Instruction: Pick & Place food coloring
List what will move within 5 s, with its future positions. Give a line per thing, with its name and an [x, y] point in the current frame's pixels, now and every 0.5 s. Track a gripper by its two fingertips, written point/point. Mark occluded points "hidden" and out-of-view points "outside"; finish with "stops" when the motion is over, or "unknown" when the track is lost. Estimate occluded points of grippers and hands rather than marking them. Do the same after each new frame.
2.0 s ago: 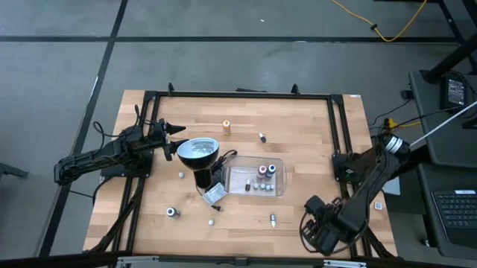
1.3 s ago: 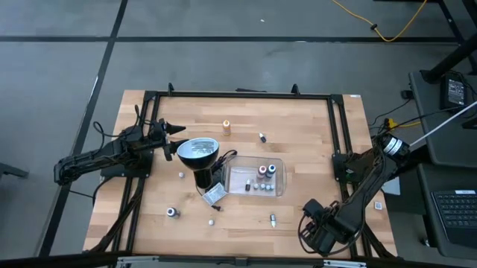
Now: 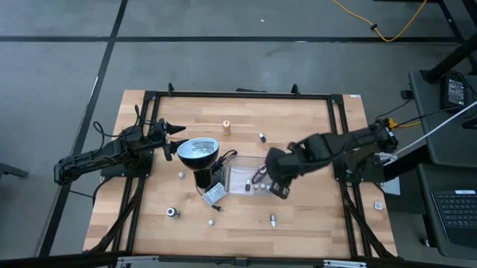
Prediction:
robot's right gripper: [275, 179]/[278, 173] [253, 165]/[255, 160] [252, 167]/[254, 162] [255, 171]/[256, 165] [258, 173]/[259, 167] [258, 174]/[260, 165] [257, 161]/[261, 149] [260, 137]/[268, 127] [262, 127]/[271, 121] [260, 138]/[269, 131] [259, 144]/[267, 139]

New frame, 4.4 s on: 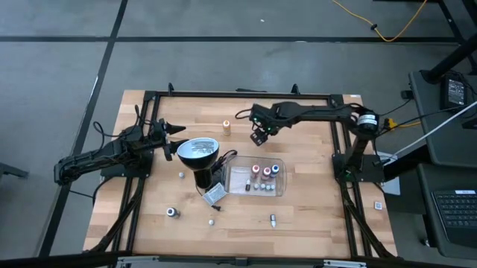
small dark dropper bottle with white cap: hidden hidden hidden hidden [259, 123] [260, 109] [258, 99] [256, 91] [244, 86] [245, 105] [250, 106]
robot's left gripper: [186, 128]/[189, 140] [186, 128]/[189, 140] [186, 128]/[189, 140] [186, 128]/[189, 140] [186, 128]/[189, 140] [186, 128]/[189, 139] [184, 121]/[185, 131] [178, 114]/[178, 125] [181, 91]/[181, 106] [214, 85]/[214, 102] [233, 93]/[231, 111]
robot's right gripper: [261, 136]/[269, 130] [260, 144]/[267, 138] [260, 143]/[265, 140] [264, 142]/[266, 140] [265, 130]/[267, 128] [259, 112]/[261, 110] [255, 96]/[257, 94] [255, 96]/[257, 95] [244, 93]/[245, 91] [245, 109]/[246, 106] [251, 111]/[251, 108]

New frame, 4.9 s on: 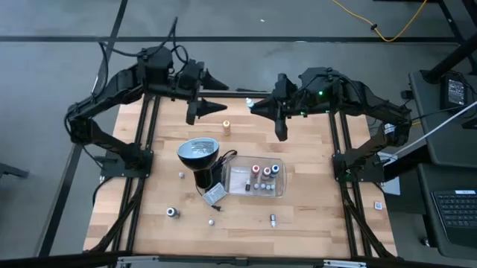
small dark dropper bottle with white cap: [250, 105] [250, 109] [244, 118] [243, 117] [242, 115] [241, 115] [241, 114] [241, 114] [241, 113] hidden [238, 92]
robot's left gripper: [229, 89]/[228, 107] [243, 104]/[240, 122] [245, 107]/[244, 127] [243, 109]/[242, 128] [242, 112]/[242, 123] [242, 111]/[243, 121] [242, 110]/[242, 119] [245, 110]/[245, 120] [244, 111]/[244, 118] [245, 98]/[245, 106] [244, 90]/[245, 98]
robot's right gripper: [251, 111]/[252, 107] [251, 115]/[251, 111] [245, 124]/[245, 120] [244, 124]/[245, 121] [242, 122]/[243, 119] [241, 120]/[241, 117] [241, 120]/[242, 117] [241, 119]/[242, 116] [241, 118]/[242, 114] [238, 110]/[238, 107] [236, 99]/[237, 96]

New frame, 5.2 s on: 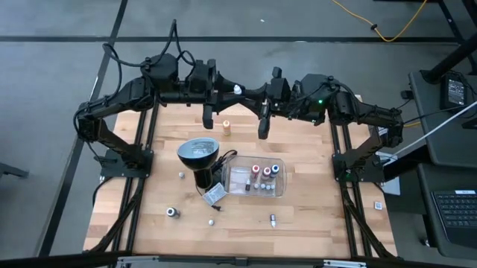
small dark dropper bottle with white cap: [238, 92] [239, 92] [239, 93] [239, 100] [241, 106] [244, 113] [246, 123] stops
robot's left gripper: [245, 88]/[245, 97] [245, 88]/[245, 95] [245, 89]/[245, 94] [245, 99]/[245, 103] [246, 99]/[246, 104] [251, 114]/[251, 118] [252, 123]/[252, 127] [249, 127]/[249, 131] stops
robot's right gripper: [237, 98]/[238, 94] [238, 96]/[239, 92] [238, 98]/[241, 91] [255, 97]/[259, 82] [242, 103]/[245, 90] [247, 113]/[249, 102] [247, 125]/[249, 114] [244, 131]/[246, 120] stops

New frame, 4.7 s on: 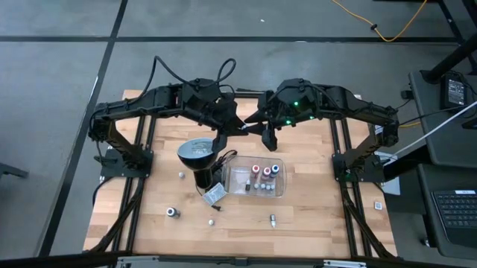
small dark dropper bottle with white cap: [244, 127] [244, 125] [250, 131] [256, 137] [259, 140] hidden hidden hidden hidden hidden [250, 179]
robot's left gripper: [248, 128]/[248, 132] [248, 126]/[248, 130] [249, 124]/[249, 130] [245, 112]/[246, 124] [231, 72]/[234, 85] [221, 61]/[223, 73] [219, 62]/[221, 75] [219, 63]/[220, 75] [219, 63]/[220, 75] [220, 64]/[221, 75] [223, 66]/[224, 77]
robot's right gripper: [244, 130]/[245, 123] [244, 128]/[244, 124] [244, 127]/[245, 125] [254, 129]/[254, 126] [257, 144]/[257, 141] [240, 150]/[241, 148] [237, 159]/[238, 157] [249, 160]/[250, 158] [275, 138]/[276, 136] [273, 145]/[274, 143] [255, 170]/[255, 168]

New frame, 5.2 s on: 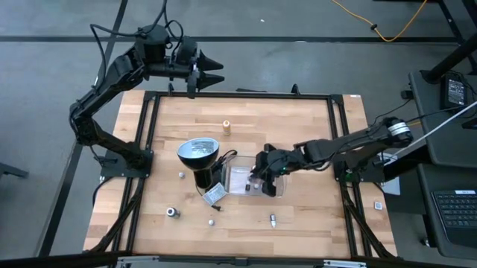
small dark dropper bottle with white cap: [250, 179] [244, 184] [242, 184] hidden hidden hidden hidden hidden [241, 186] stops
robot's right gripper: [251, 176]/[251, 173] [244, 184]/[244, 182] [242, 183]/[242, 181] [241, 181]/[241, 179] [240, 182]/[240, 180] [240, 184]/[239, 182] [240, 185]/[240, 182] [240, 185]/[240, 180] [242, 183]/[242, 178] [272, 188]/[269, 183] [285, 207]/[280, 203]

